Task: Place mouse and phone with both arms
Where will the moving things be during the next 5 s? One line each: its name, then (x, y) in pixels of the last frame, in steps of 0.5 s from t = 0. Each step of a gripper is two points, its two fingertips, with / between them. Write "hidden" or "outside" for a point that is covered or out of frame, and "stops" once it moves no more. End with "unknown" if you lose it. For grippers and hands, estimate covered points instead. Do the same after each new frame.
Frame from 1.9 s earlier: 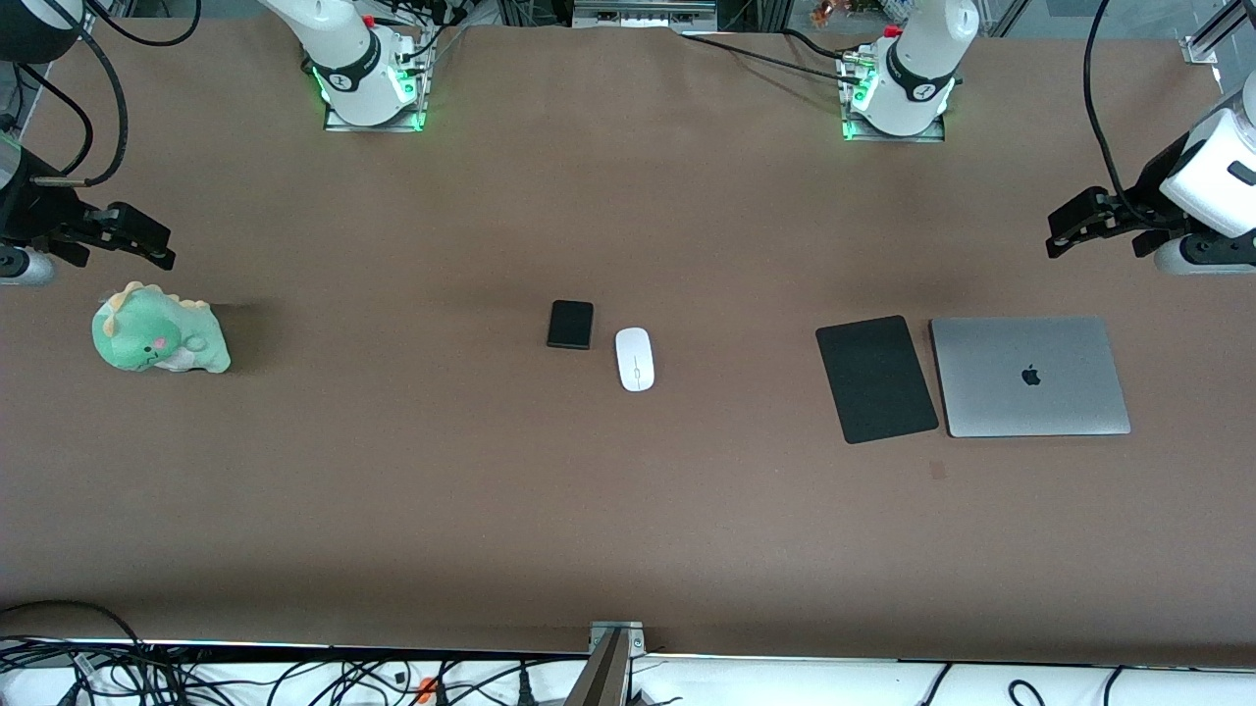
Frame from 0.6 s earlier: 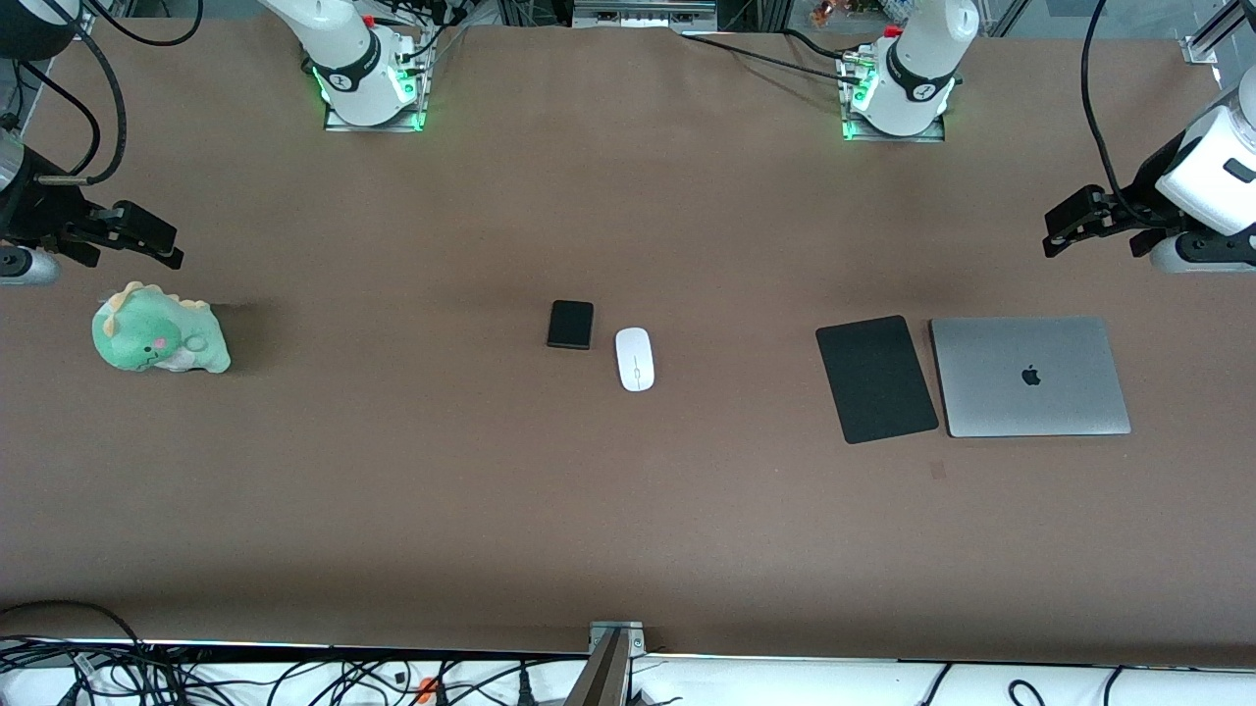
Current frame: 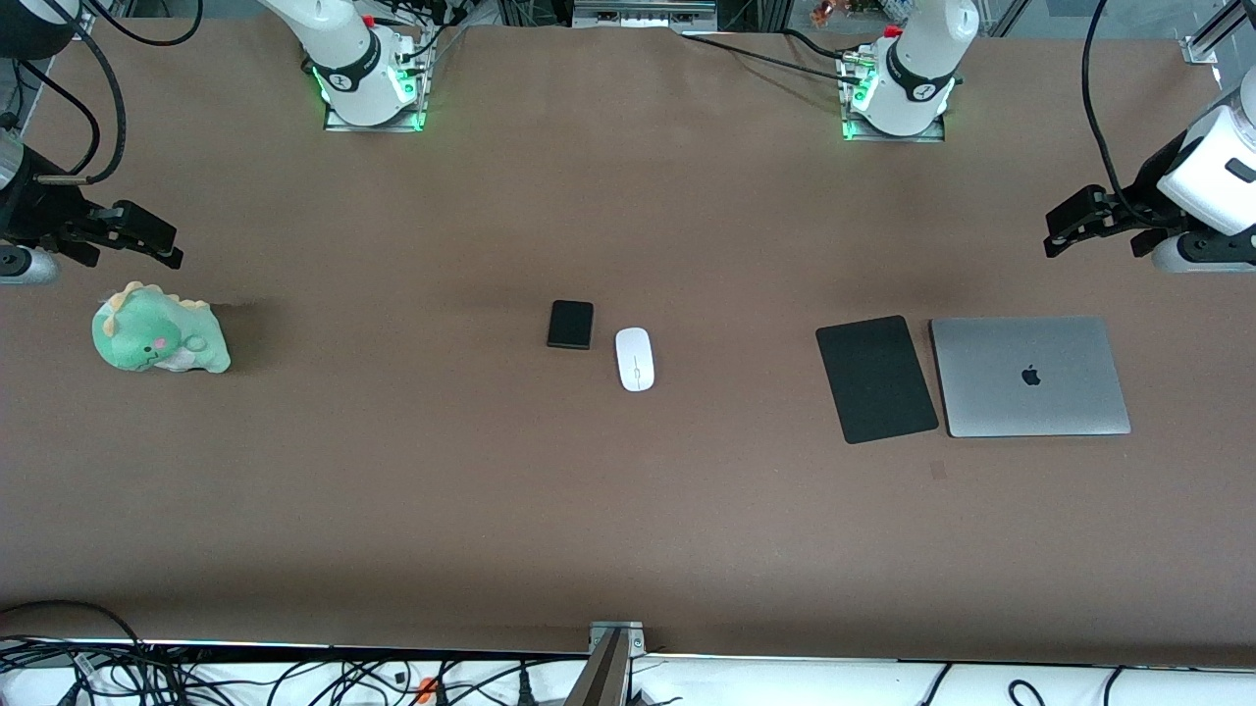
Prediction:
white computer mouse: (634, 359) (634, 359) (634, 359) (634, 359) (634, 359) (634, 359) (634, 359) (634, 359) (634, 359) (642, 368) (653, 379)
robot's left gripper: (1050, 249)/(1131, 248) (1050, 248)/(1130, 247) (1049, 246)/(1129, 245) (1047, 246)/(1128, 246) (1002, 261)/(1078, 263) (848, 310)/(913, 306) (704, 341)/(760, 330) (629, 340)/(680, 329) (606, 353)/(654, 340) (609, 359)/(655, 347) (617, 362)/(650, 355)
robot's right gripper: (100, 260)/(176, 262) (100, 260)/(176, 262) (100, 260)/(176, 262) (116, 255)/(190, 257) (193, 276)/(261, 280) (285, 308)/(347, 314) (299, 315)/(359, 324) stops

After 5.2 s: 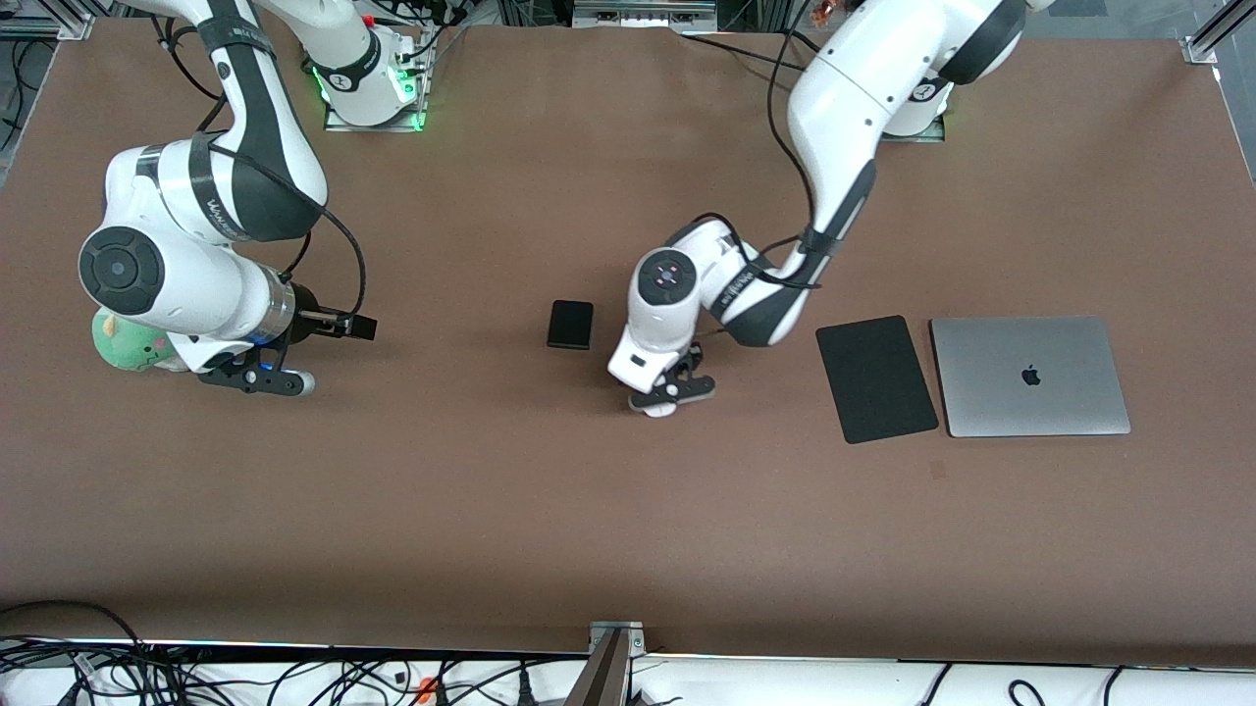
white computer mouse: (657, 384) (726, 398) (802, 393) (866, 386) (885, 382) stops
small black phone: (571, 324) (571, 324) (571, 324) (571, 324) (571, 324) (571, 324) (571, 324) (571, 324) (558, 333) (458, 349) (351, 366)
robot's left gripper: (634, 381)/(669, 374) (704, 398)/(740, 390) (787, 399)/(822, 396) (844, 379)/(878, 377) (872, 381)/(906, 379) (862, 379)/(906, 378) (863, 384)/(916, 382) (883, 368)/(942, 364) (941, 305)/(1011, 294) (995, 254)/(1075, 239) (1046, 230)/(1132, 222)
robot's right gripper: (306, 322)/(365, 332) (309, 324)/(369, 334) (365, 329)/(425, 337) (456, 324)/(514, 324) (511, 325)/(564, 326) (541, 325)/(590, 327) (543, 331)/(592, 334) (549, 331)/(589, 334) (532, 332)/(573, 335) (437, 367)/(483, 364) (320, 381)/(366, 378)

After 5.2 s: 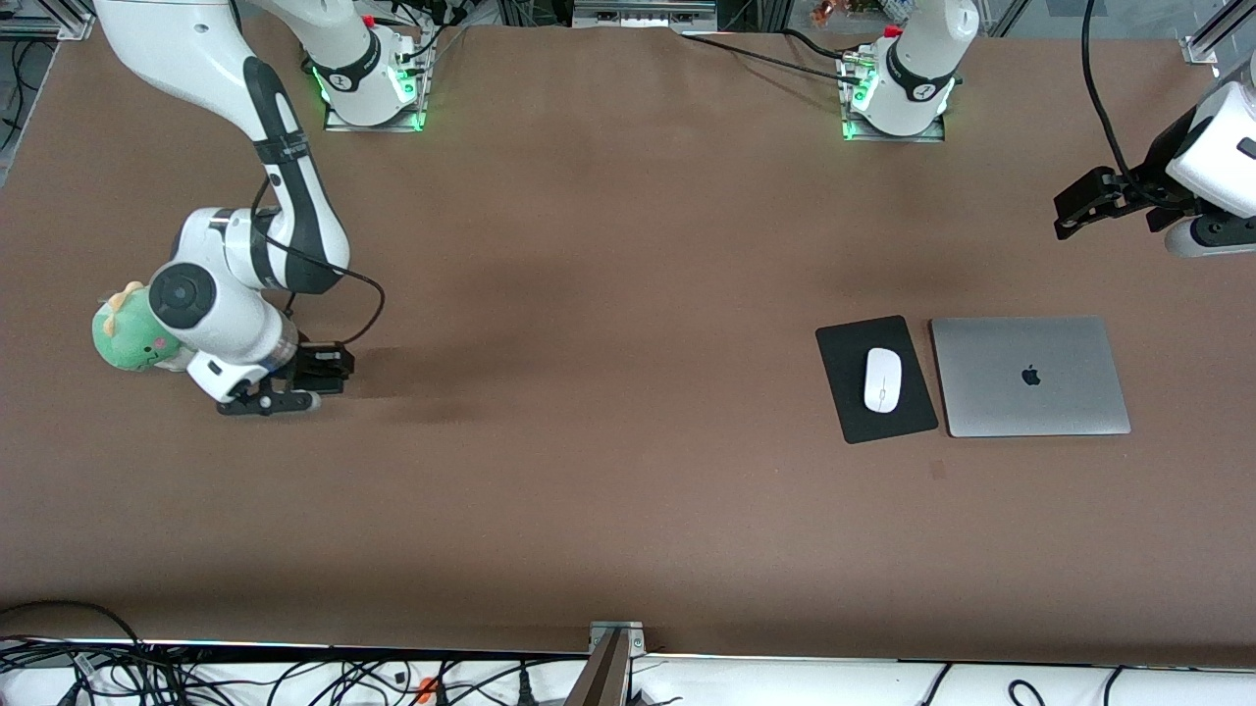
small black phone: (318, 371) (297, 355) stops
robot's right gripper: (297, 377)/(342, 374) (272, 357)/(315, 357) (270, 360)/(313, 361) (268, 364)/(320, 364) (260, 367)/(314, 365) (214, 335)/(274, 332) (144, 291)/(210, 288) (125, 249)/(198, 247) (108, 247)/(181, 248) (95, 247)/(169, 249) (94, 248)/(169, 250)

